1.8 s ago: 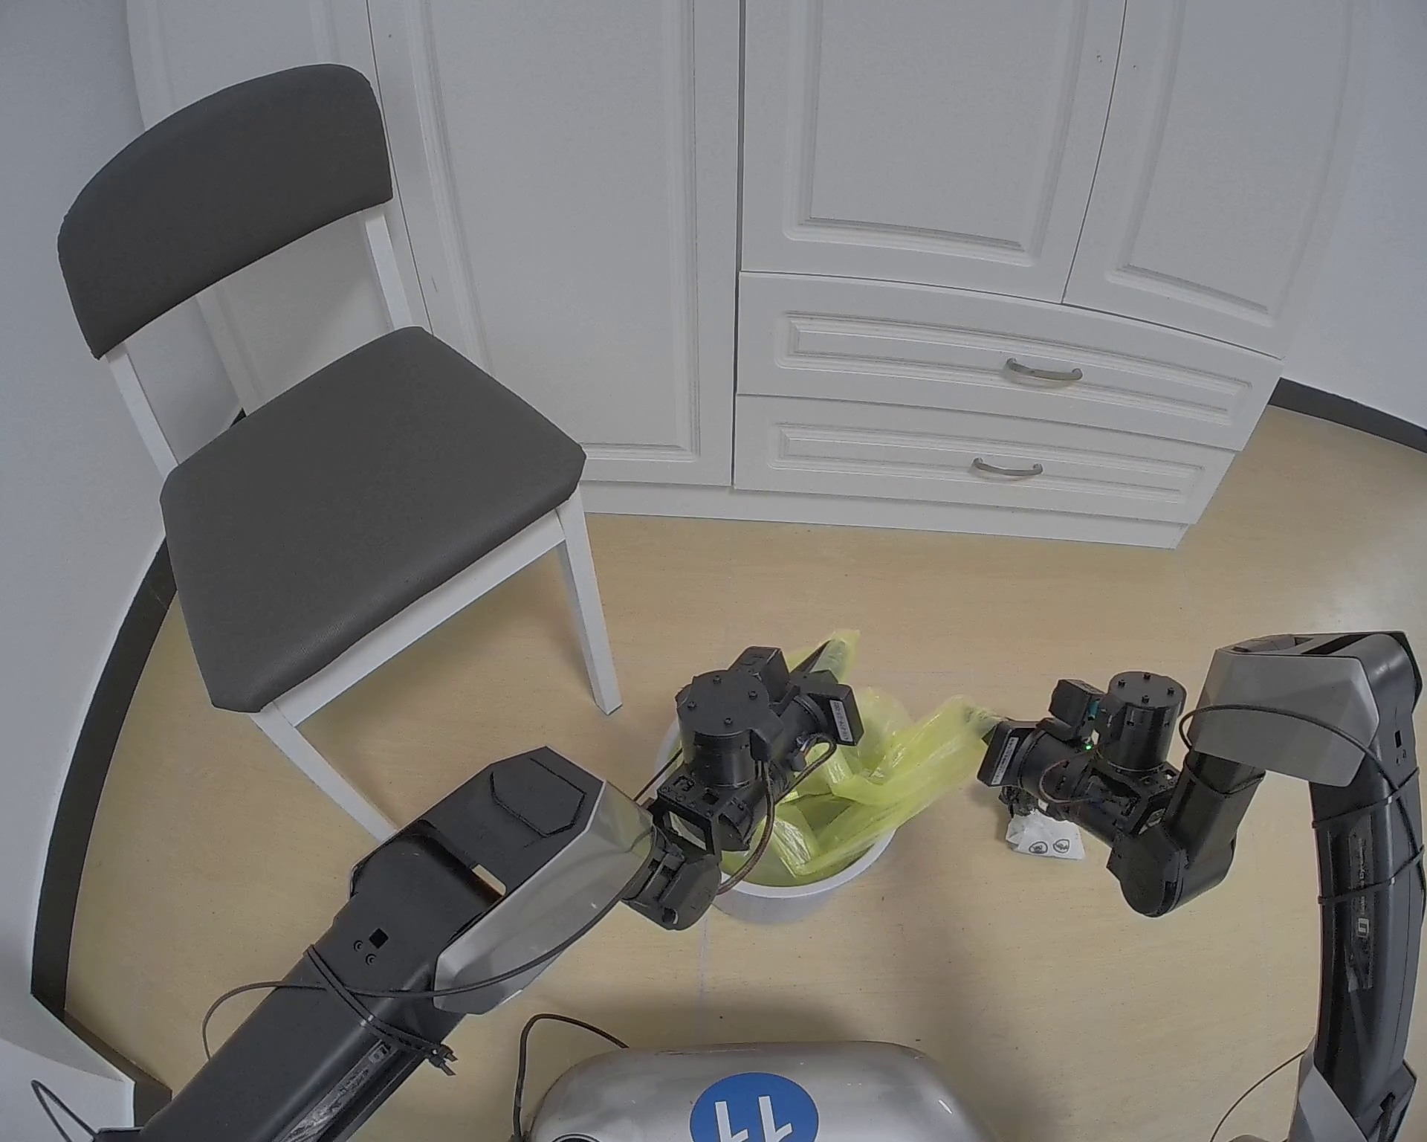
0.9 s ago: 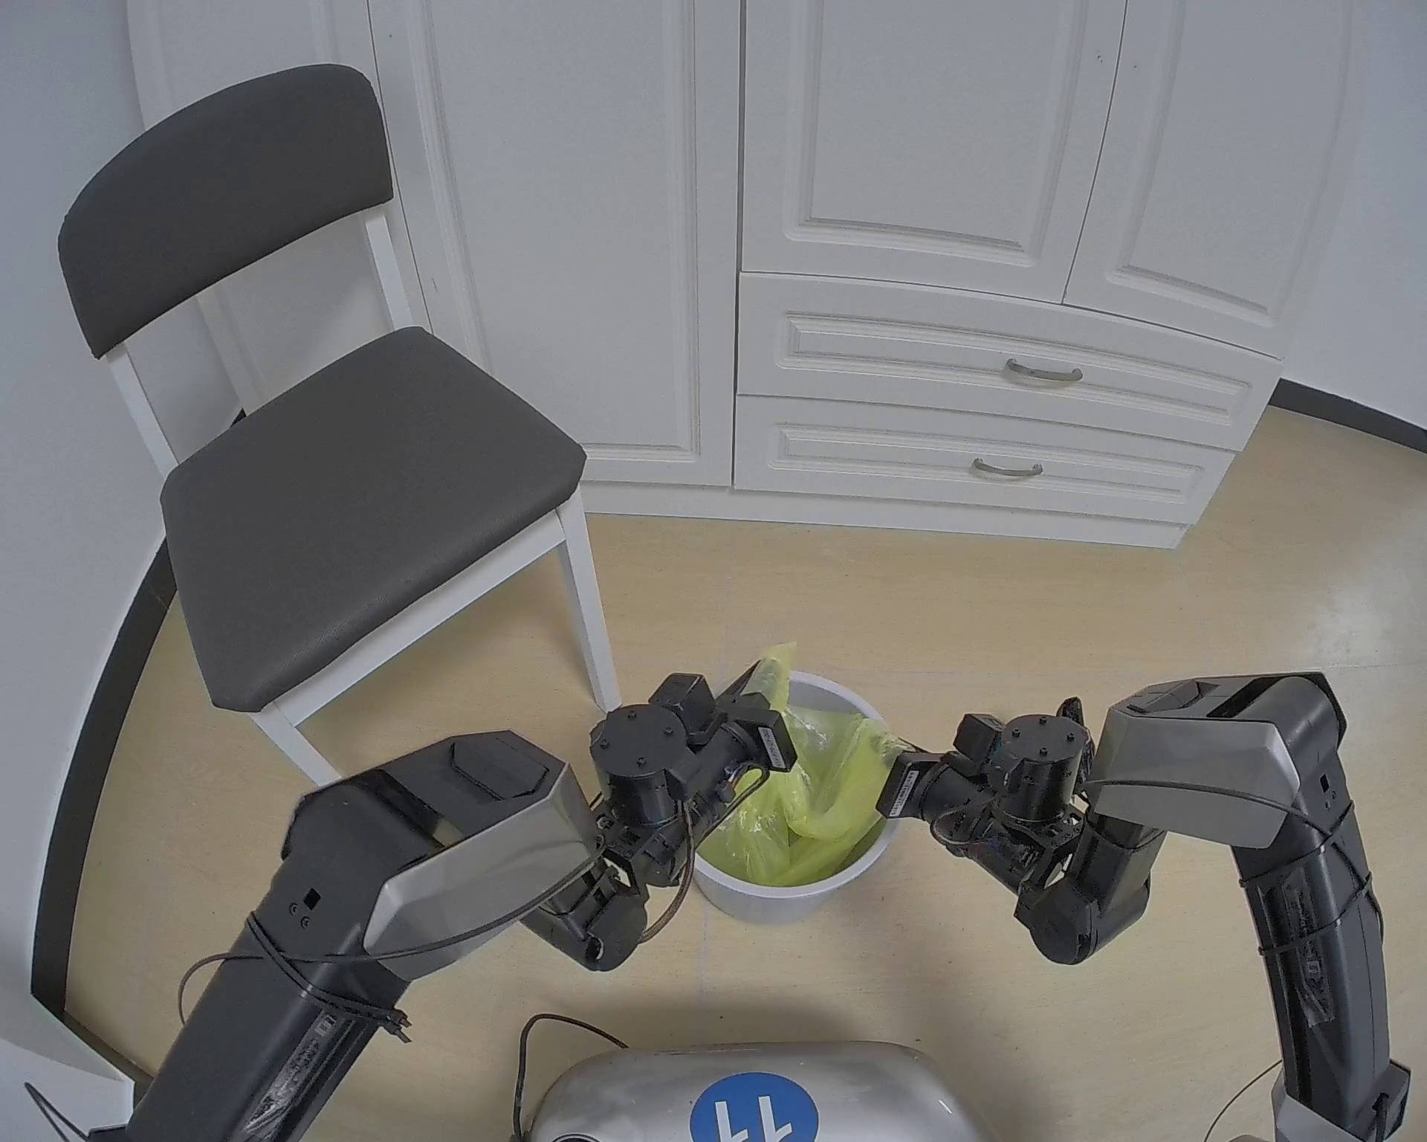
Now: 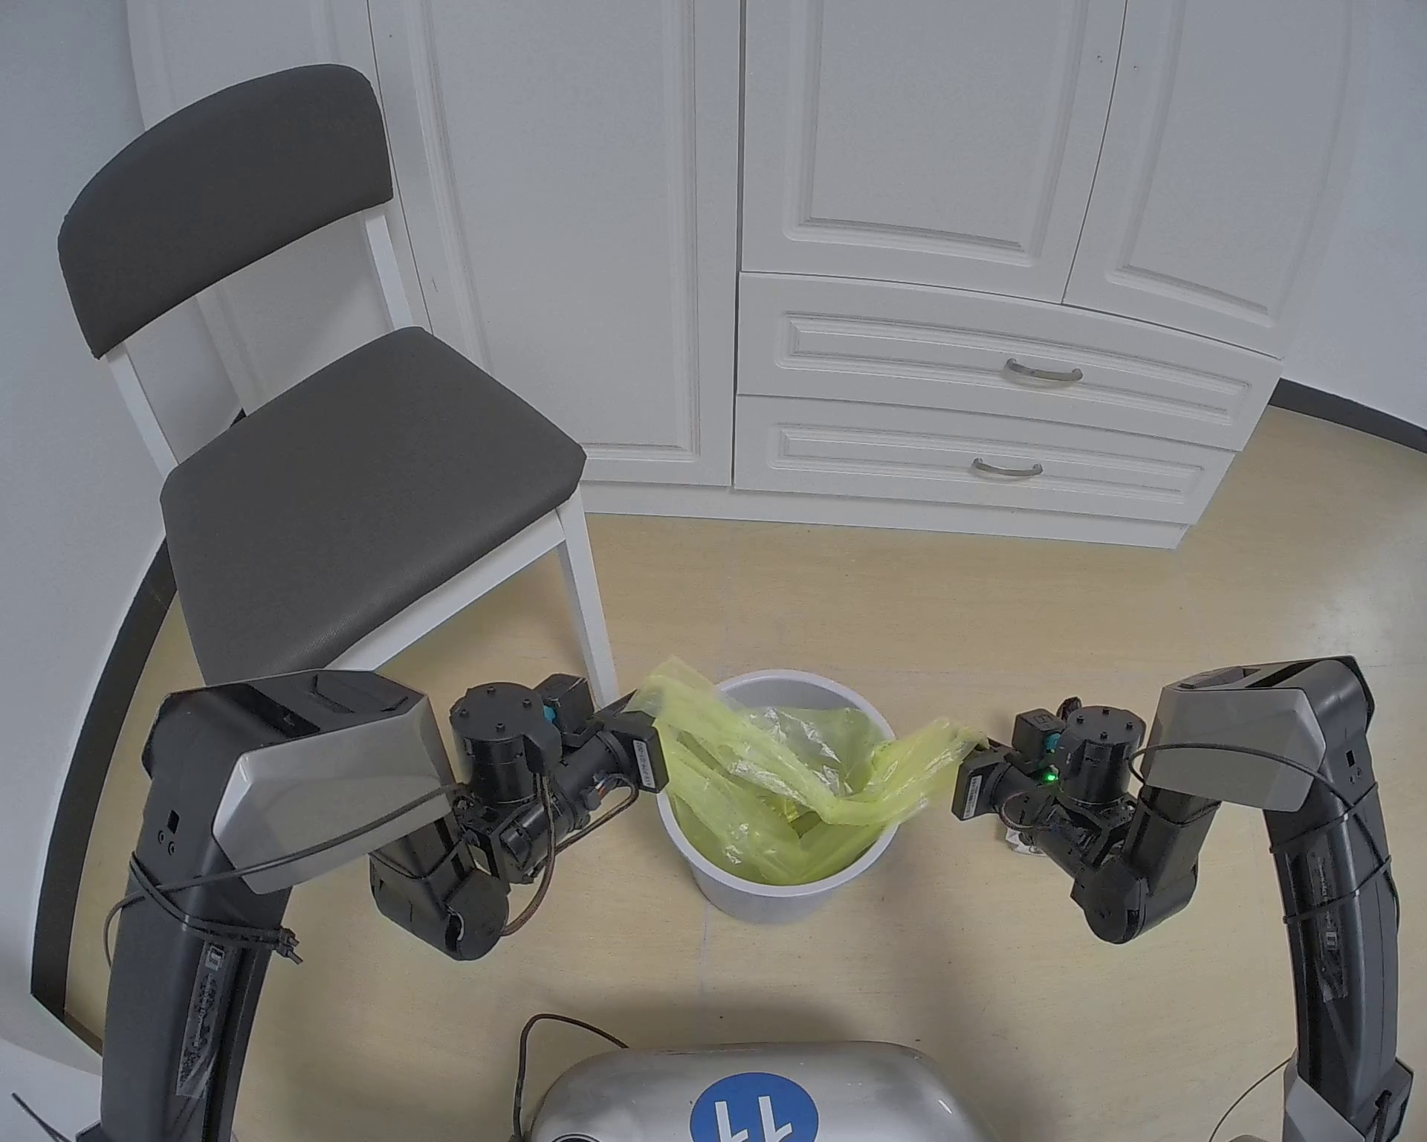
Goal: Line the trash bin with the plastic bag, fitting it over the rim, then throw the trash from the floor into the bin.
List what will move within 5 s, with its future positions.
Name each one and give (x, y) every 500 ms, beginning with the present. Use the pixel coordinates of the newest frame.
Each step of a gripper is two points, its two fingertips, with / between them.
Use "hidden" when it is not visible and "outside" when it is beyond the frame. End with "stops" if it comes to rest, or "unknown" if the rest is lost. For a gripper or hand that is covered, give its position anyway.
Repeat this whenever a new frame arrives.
yellow plastic bag: (792, 783) (800, 786) (803, 793) (803, 801) (803, 810) (803, 828) (808, 828) stops
robot's left gripper: (652, 689)/(657, 690) (608, 713)/(613, 714) (592, 744)/(597, 745) (579, 768)/(584, 770) (572, 788)/(577, 790) (565, 819)/(569, 822) (589, 818)/(594, 821) (611, 810)/(616, 812) stops
robot's right gripper: (958, 737)/(962, 736) (1004, 767)/(1008, 765) (1012, 811)/(1015, 809) (1026, 843)/(1030, 841) (1036, 841)/(1039, 838) (1043, 861)/(1047, 858) (1032, 851)/(1035, 848) (1030, 851)/(1034, 848) (1030, 854)/(1034, 851) (1017, 872)/(1050, 844) (995, 864)/(1058, 802)

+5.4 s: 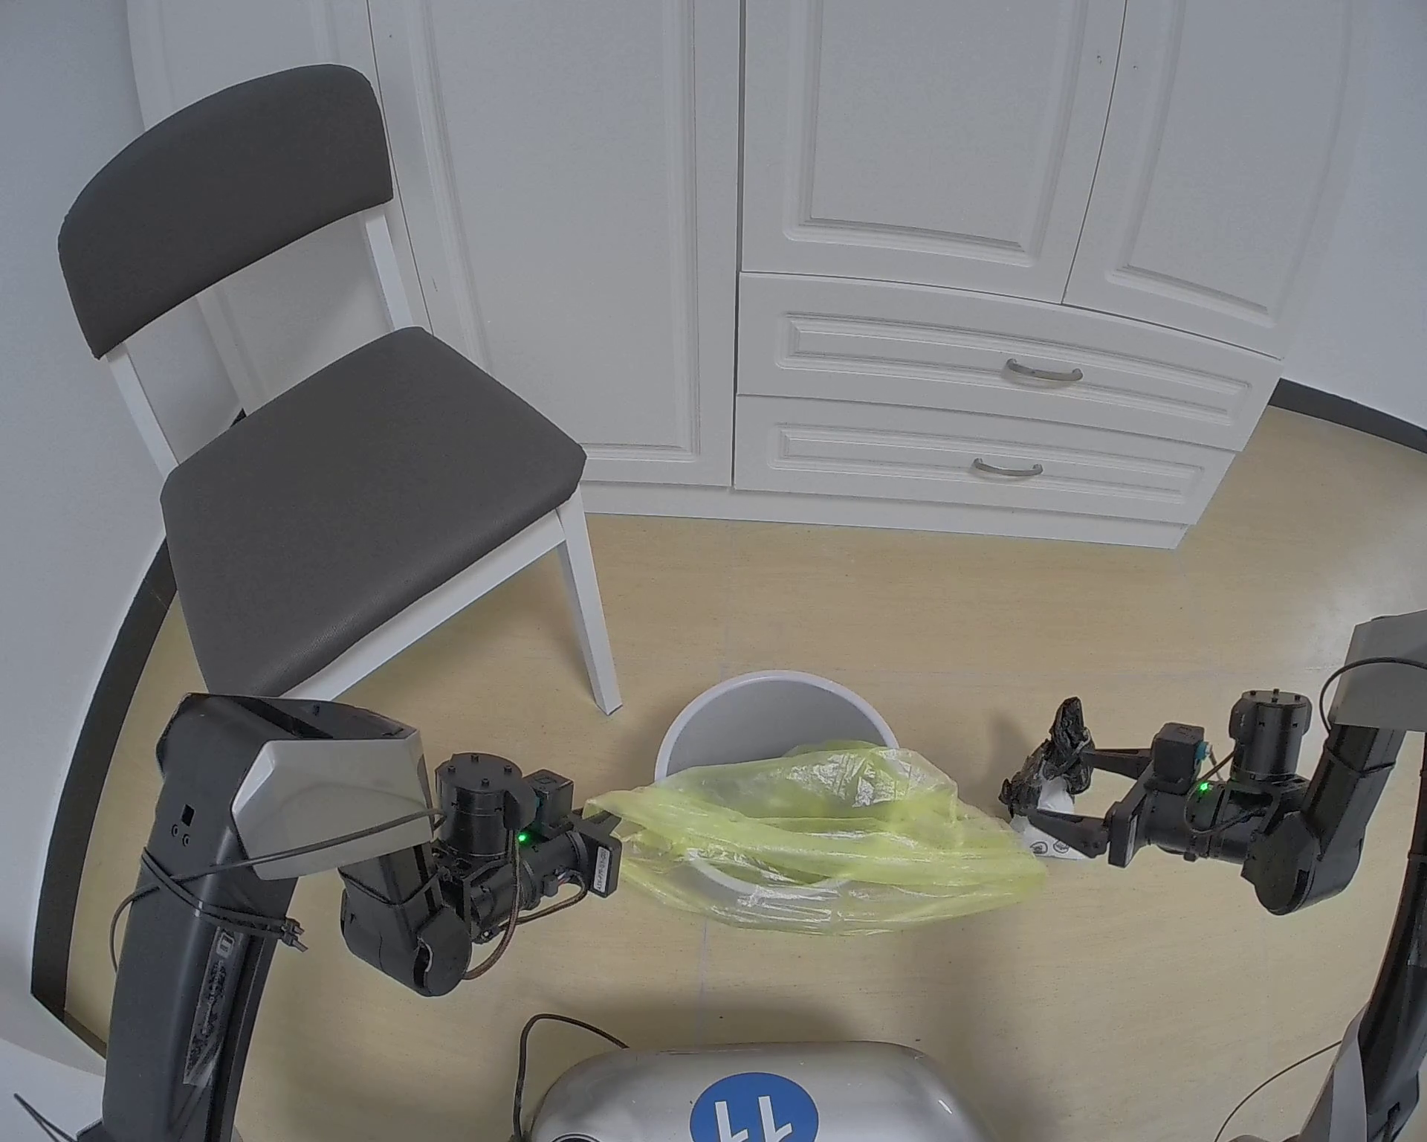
yellow plastic bag: (814, 839) (814, 839) (814, 839) (809, 834) (805, 831) (803, 830) (798, 774) stops
robot's left gripper: (613, 807)/(618, 809) (621, 802)/(626, 804) (613, 796)/(641, 807) (581, 774)/(672, 809) (580, 767)/(671, 802) (579, 764)/(670, 799) (580, 751)/(672, 784) (583, 733)/(676, 763) (583, 730)/(676, 759) (580, 729)/(674, 759) (551, 711)/(649, 739)
robot's right gripper: (1033, 814)/(1086, 759) (1060, 720)/(1122, 690) (955, 723)/(1045, 688) (839, 846)/(914, 754) (794, 899)/(859, 806) (825, 796)/(829, 791) (802, 638)/(807, 636) (817, 620)/(830, 616) (782, 610)/(875, 594) (833, 664)/(933, 634) (995, 587)/(1107, 596)

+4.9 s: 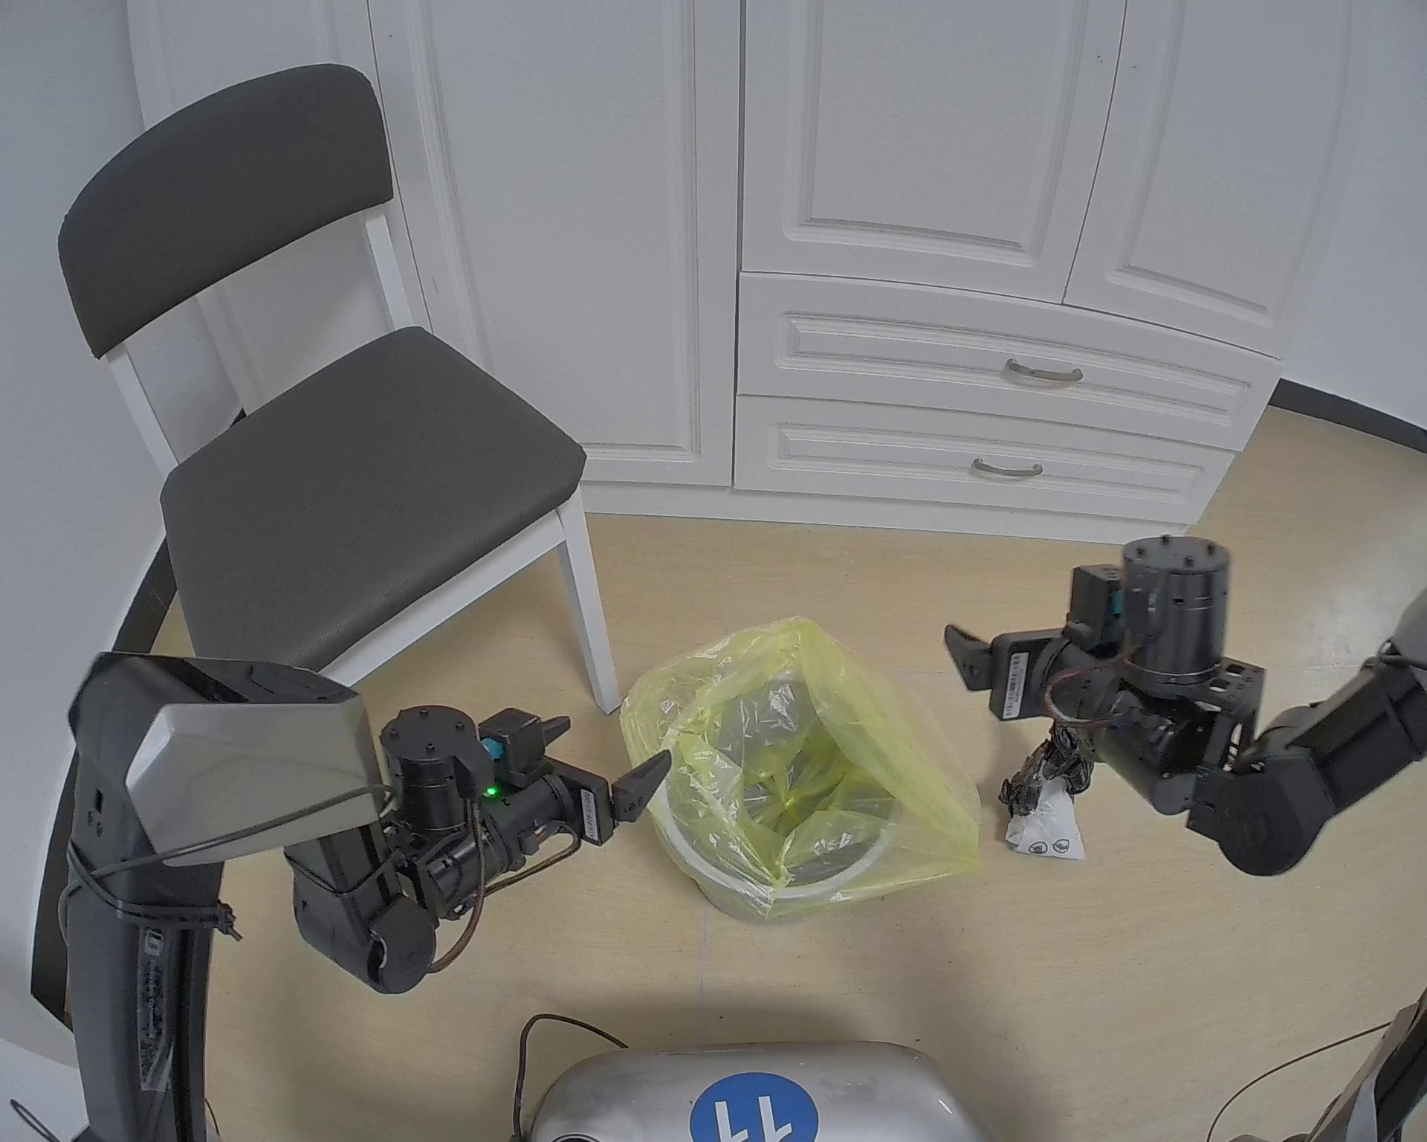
robot's left gripper: (566, 722)/(663, 753) (473, 643)/(575, 658) (391, 632)/(489, 635) (380, 616)/(478, 618) (383, 626)/(481, 628) (364, 610)/(459, 609) (339, 596)/(429, 589) (348, 613)/(439, 608) (326, 603)/(415, 594) (324, 599)/(414, 592) (335, 612)/(427, 606)
robot's right gripper: (958, 627)/(1071, 619) (1176, 524)/(1243, 603) (1247, 600)/(1286, 689) (1219, 629)/(1265, 713) (1201, 647)/(1250, 728) (1194, 662)/(1246, 741) (1183, 674)/(1238, 751) (1186, 672)/(1240, 749) (1175, 681)/(1232, 757) (1152, 711)/(1216, 779) (1162, 710)/(1238, 769)

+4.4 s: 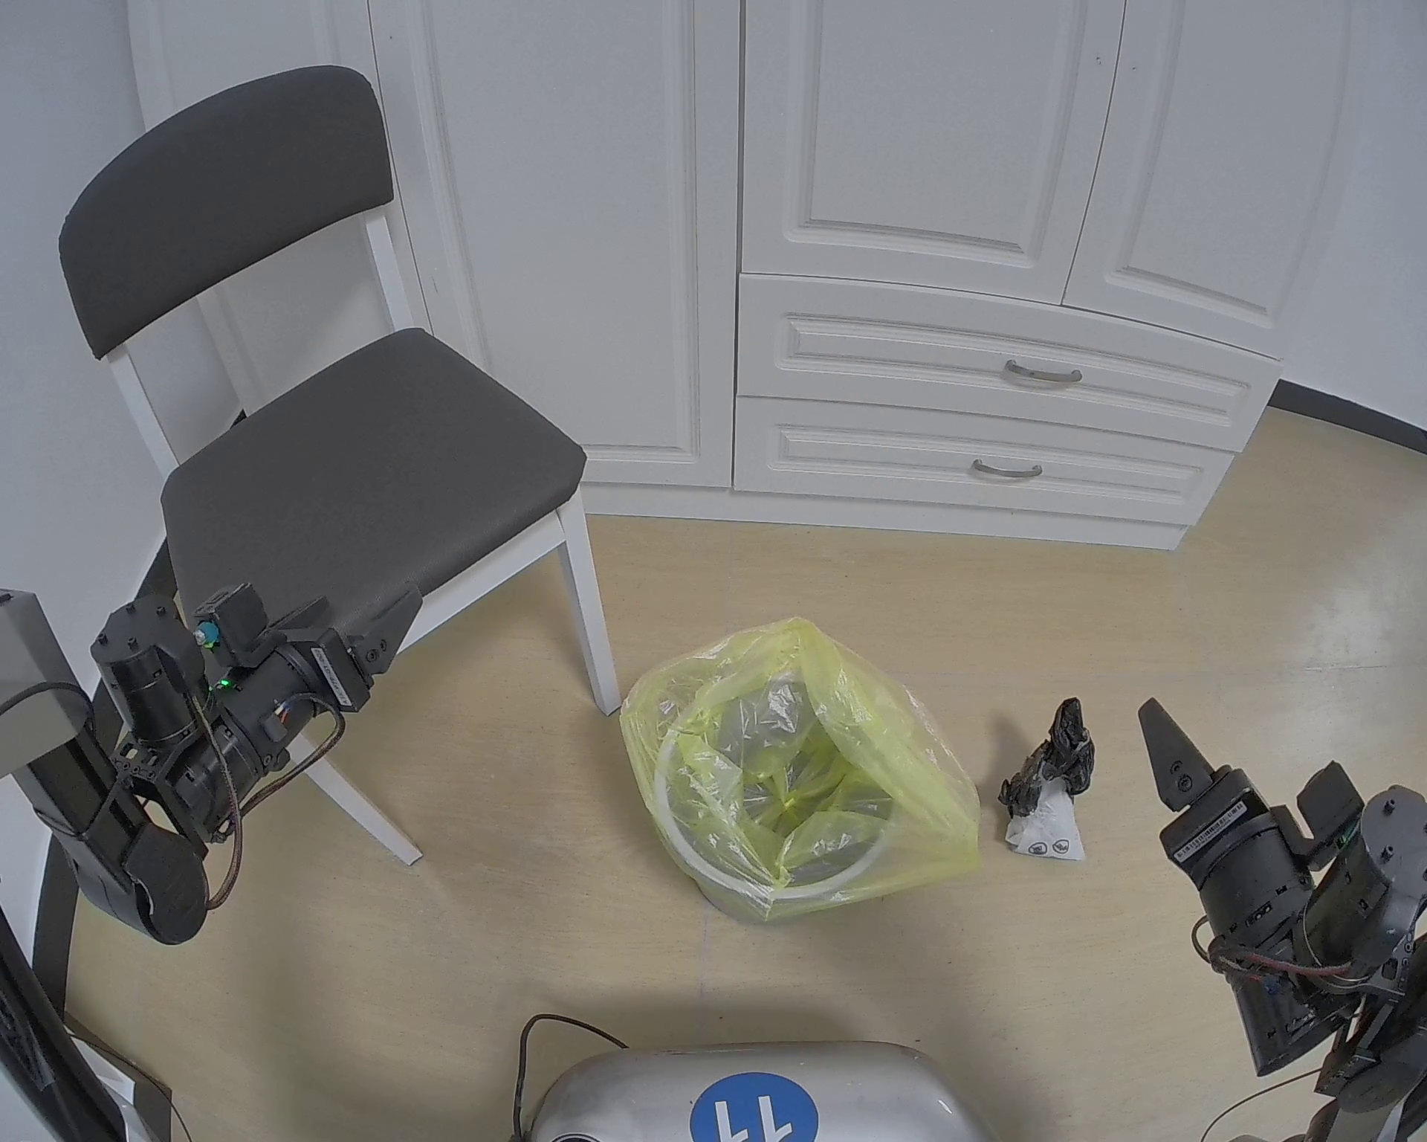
robot's left gripper: (323, 601)/(412, 592) (331, 601)/(422, 594) (343, 628)/(438, 628) (295, 611)/(395, 618) (216, 565)/(315, 568) (172, 551)/(266, 548) (189, 564)/(289, 572) (253, 573)/(363, 585) (258, 562)/(368, 572) (264, 560)/(375, 569) (255, 574)/(364, 577)
robot's right gripper: (1153, 707)/(1215, 778) (1154, 715)/(1230, 772) (1145, 726)/(1245, 756) (1205, 678)/(1317, 665) outside (1336, 936)/(1414, 891) (1326, 974)/(1403, 920) stops

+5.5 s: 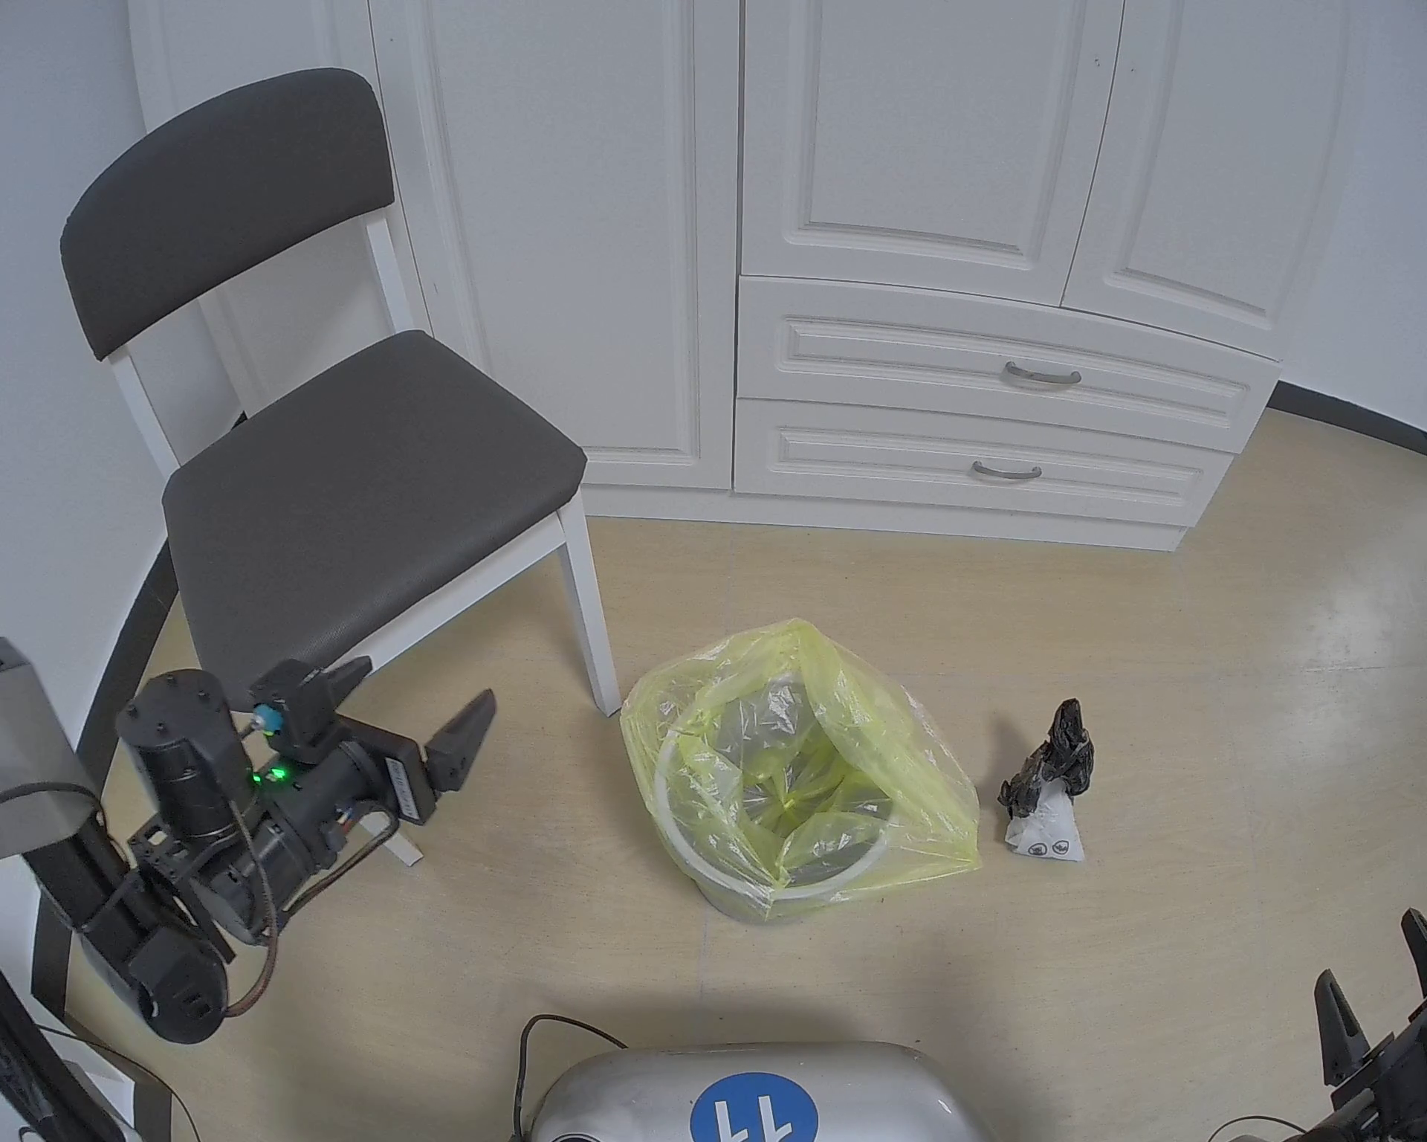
yellow plastic bag: (792, 772) (792, 772) (792, 772) (792, 772) (792, 772) (795, 772) (797, 765) (796, 751) (789, 743) (792, 763) (789, 774)
robot's left gripper: (371, 665)/(489, 696) (472, 690)/(585, 727) (507, 695)/(616, 731) (533, 690)/(638, 720) (550, 691)/(649, 712) (544, 692)/(639, 707) (554, 684)/(648, 697) (542, 653)/(633, 661) (554, 651)/(643, 657) (557, 669)/(644, 676) (550, 687)/(636, 695)
robot's right gripper: (1326, 975)/(1405, 917) (1364, 941)/outside (1384, 754)/outside (1171, 593)/(1256, 591) (929, 667)/(1021, 654) (832, 739)/(921, 718) (878, 709)/(964, 692) (894, 651)/(979, 644) (900, 643)/(982, 644) (909, 670)/(986, 672) (917, 674)/(994, 677)

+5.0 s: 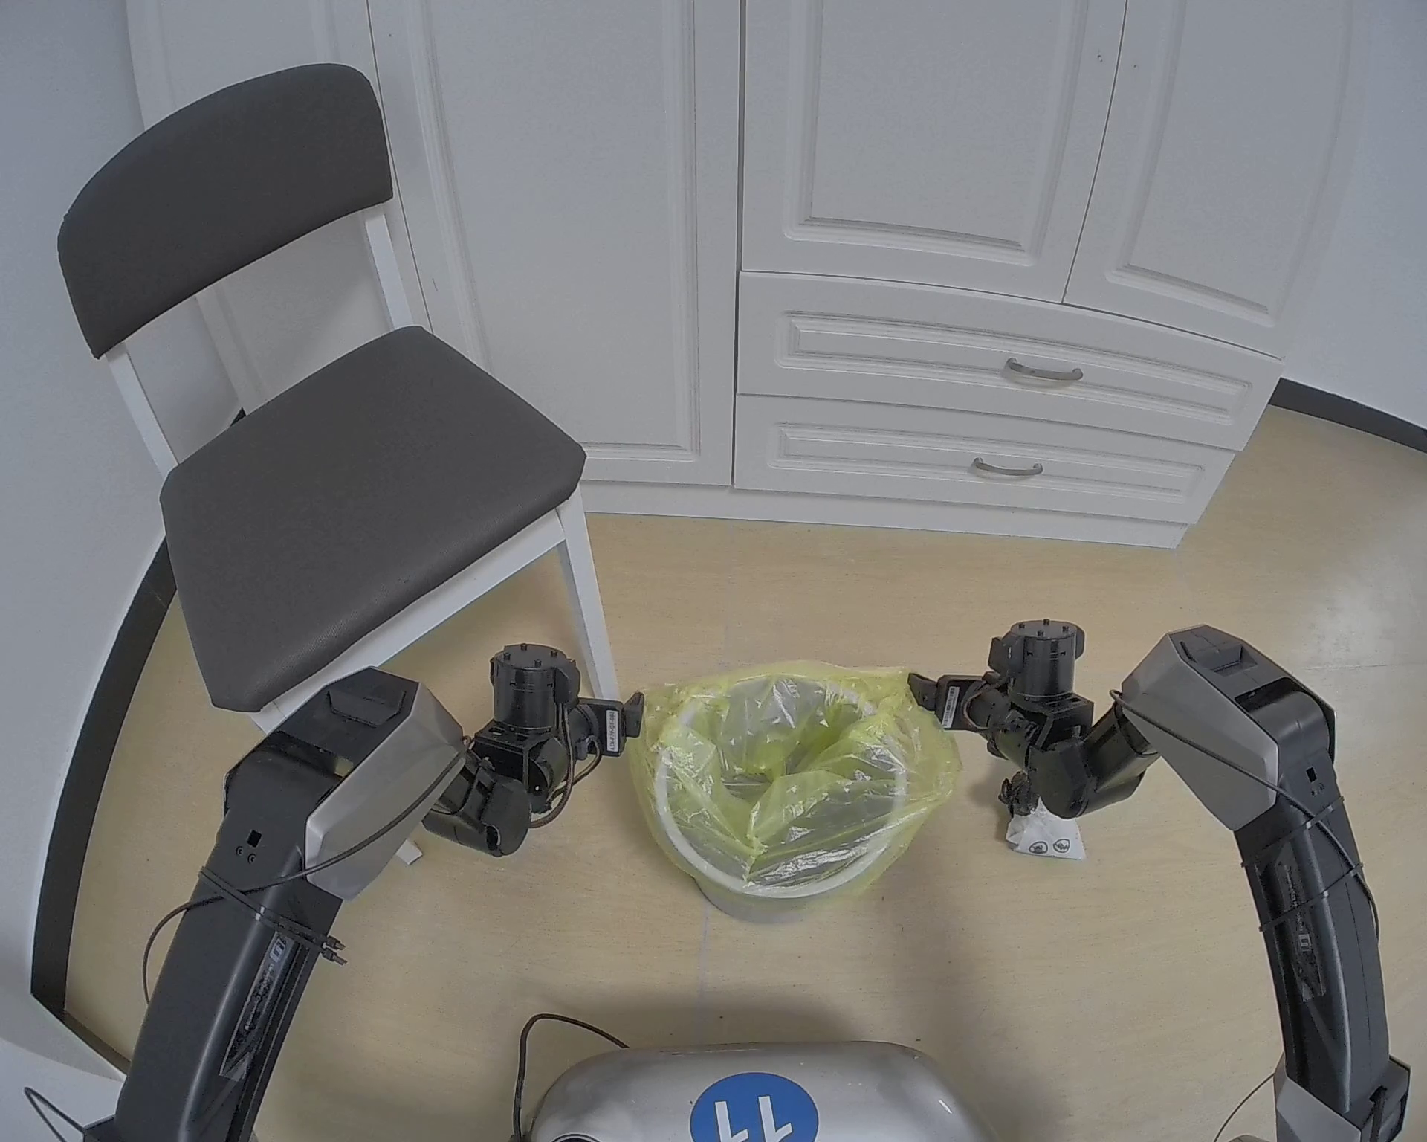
robot's left gripper: (550, 687)/(636, 695) (543, 686)/(633, 696) (538, 685)/(629, 696) (541, 689)/(632, 700) (550, 693)/(640, 704) (560, 705)/(647, 716) (560, 720)/(645, 732) (558, 716)/(643, 727) (548, 722)/(634, 734) (536, 729)/(625, 742) (518, 747)/(612, 764)
robot's right gripper: (917, 674)/(994, 677) (929, 649)/(1011, 652) (931, 696)/(1011, 680) (948, 773)/(1023, 743) (925, 759)/(998, 742) (916, 743)/(986, 737) (915, 755)/(984, 756) (916, 751)/(984, 755) (888, 716)/(956, 734) (876, 650)/(941, 684) (921, 718)/(993, 728)

